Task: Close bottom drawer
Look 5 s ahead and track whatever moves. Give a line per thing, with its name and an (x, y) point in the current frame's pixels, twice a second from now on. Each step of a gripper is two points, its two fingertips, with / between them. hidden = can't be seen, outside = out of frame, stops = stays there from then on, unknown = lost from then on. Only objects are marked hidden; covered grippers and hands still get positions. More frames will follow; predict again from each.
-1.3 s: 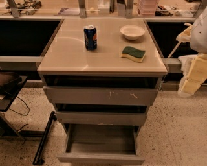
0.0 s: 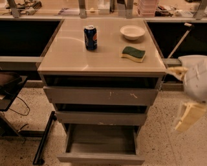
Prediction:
white robot gripper with yellow fingers: (166, 70)/(173, 133) (150, 107)/(155, 149) (134, 143)/(137, 165) outside outside outside outside outside outside outside (120, 162)/(123, 165)

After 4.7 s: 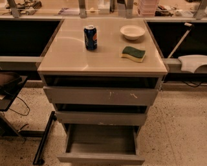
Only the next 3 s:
gray drawer: (101, 144) (101, 141) (101, 136) (101, 133) (101, 132) (102, 127) (102, 124)
white robot gripper with yellow fingers: outside (121, 160)/(123, 165) (123, 156)/(125, 165) (115, 155)/(118, 165) (103, 149)/(107, 165) (107, 142)/(107, 162) (115, 128)/(109, 151)

